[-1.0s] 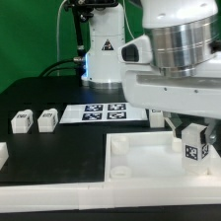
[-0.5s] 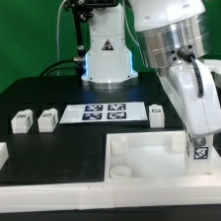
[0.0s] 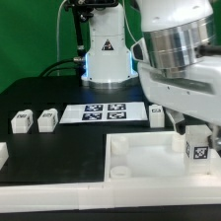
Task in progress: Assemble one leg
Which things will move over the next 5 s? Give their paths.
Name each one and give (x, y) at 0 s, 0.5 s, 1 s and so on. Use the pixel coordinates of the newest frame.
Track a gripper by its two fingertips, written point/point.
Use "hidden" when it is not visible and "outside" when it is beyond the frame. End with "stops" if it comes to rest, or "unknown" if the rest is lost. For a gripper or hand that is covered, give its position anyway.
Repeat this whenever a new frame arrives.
robot gripper: (181, 134)/(214, 148) (179, 136)/(214, 146) (178, 138)/(214, 144) (180, 137)/(209, 145) (191, 136)/(201, 148) (192, 132)/(200, 152) (191, 131)/(218, 150) (180, 135)/(219, 145) (177, 140)/(219, 144) (184, 138)/(212, 149) (191, 139)/(206, 153)

